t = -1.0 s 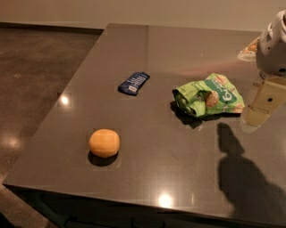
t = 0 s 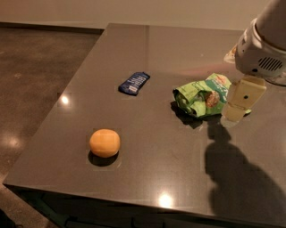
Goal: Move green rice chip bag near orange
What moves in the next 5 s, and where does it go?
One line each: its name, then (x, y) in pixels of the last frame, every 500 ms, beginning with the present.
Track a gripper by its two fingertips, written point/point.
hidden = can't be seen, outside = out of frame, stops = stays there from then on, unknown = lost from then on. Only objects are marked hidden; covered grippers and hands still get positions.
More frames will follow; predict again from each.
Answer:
green rice chip bag: (210, 96) (210, 96) (210, 97) (210, 99) (208, 101) (199, 104) (183, 109) (167, 121) (154, 131) (158, 130) (158, 127)
robot gripper: (227, 124)/(225, 60) (211, 122)/(213, 65) (203, 117)/(205, 73) (199, 110)/(200, 83) (196, 107)/(195, 91) (188, 107)/(187, 97) (174, 111)/(173, 101) (158, 122)/(156, 111) (145, 133)/(143, 121) (146, 133)/(144, 121) (146, 130)/(144, 118)

